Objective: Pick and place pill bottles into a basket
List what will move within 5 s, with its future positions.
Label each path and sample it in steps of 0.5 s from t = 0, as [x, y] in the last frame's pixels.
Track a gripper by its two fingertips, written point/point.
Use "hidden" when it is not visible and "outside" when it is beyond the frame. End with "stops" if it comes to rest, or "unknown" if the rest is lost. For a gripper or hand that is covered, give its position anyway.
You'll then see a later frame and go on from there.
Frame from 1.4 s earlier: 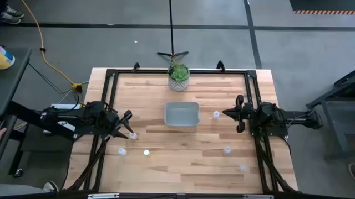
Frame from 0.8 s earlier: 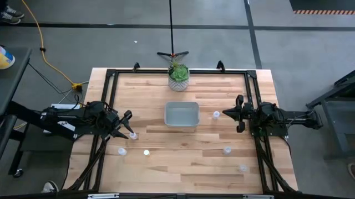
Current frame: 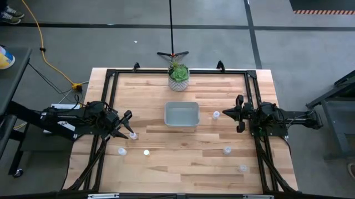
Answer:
robot's left gripper: [134, 133]/[128, 139] [134, 133]/[128, 139] [134, 132]/[128, 139] [137, 126]/[133, 132] [140, 112]/[139, 117] [139, 104]/[139, 108] stops
robot's right gripper: [223, 112]/[223, 112] [223, 112]/[223, 112] [223, 112]/[223, 112] [223, 112]/[223, 112] [223, 112]/[223, 112] [224, 106]/[224, 105] [222, 102]/[222, 100] [214, 107]/[218, 103] [211, 117]/[214, 110] stops

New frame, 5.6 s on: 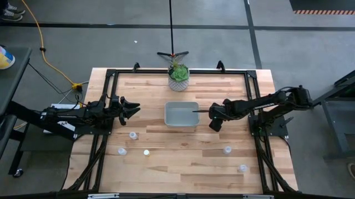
clear pill bottle with white cap: hidden [210, 109] [198, 104] [190, 107] hidden hidden hidden [190, 111] stops
robot's right gripper: [213, 118]/[216, 115] [207, 112]/[210, 109] [193, 105]/[196, 101] [187, 111]/[189, 106] [189, 114]/[191, 109] [184, 111]/[187, 106] [191, 129]/[189, 123] [221, 149]/[220, 139] [231, 155]/[229, 146] [226, 154]/[225, 144] [227, 154]/[226, 145]

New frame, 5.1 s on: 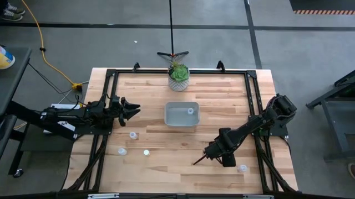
robot's right gripper: [227, 154]/[226, 145] [228, 156]/[227, 146] [232, 155]/[231, 147] [228, 156]/[227, 148] [226, 156]/[226, 149] [225, 155]/[225, 149] [195, 130]/[196, 125] [190, 120]/[191, 116] [194, 121]/[195, 116] [194, 123]/[194, 117] [192, 120]/[193, 114]

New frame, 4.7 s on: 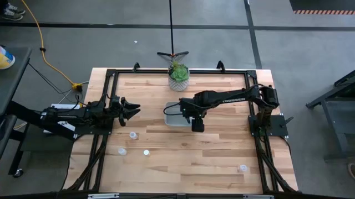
robot's right gripper: [194, 123]/[194, 117] [185, 115]/[185, 109] [201, 140]/[199, 135] [232, 167]/[231, 156] [245, 174]/[244, 163] [243, 172]/[243, 161] [242, 172]/[242, 162] [241, 171]/[241, 166] [202, 142]/[202, 137] [190, 118]/[191, 114] [193, 122]/[193, 117]

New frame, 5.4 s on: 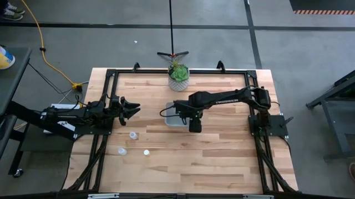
robot's left gripper: [139, 104]/[140, 109] [139, 104]/[140, 109] [140, 104]/[140, 109] [139, 104]/[140, 108] [128, 89]/[127, 94] [144, 98]/[146, 109] [134, 120]/[137, 130] [131, 127]/[136, 136] [129, 129]/[134, 137] stops
robot's right gripper: [194, 123]/[194, 116] [177, 107]/[177, 100] [202, 104]/[202, 101] [218, 107]/[218, 106] stops

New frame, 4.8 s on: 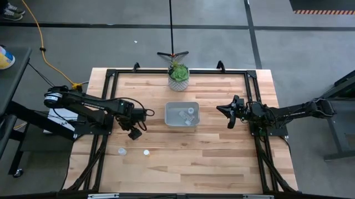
robot's left gripper: [128, 130]/[135, 138] [132, 132]/[136, 136] [161, 109]/[164, 115] [171, 107]/[173, 113] [170, 108]/[172, 115] [170, 109]/[171, 115] [168, 105]/[170, 115] [162, 111]/[165, 121] [147, 135]/[149, 146] [146, 143]/[148, 154] [146, 146]/[149, 157]

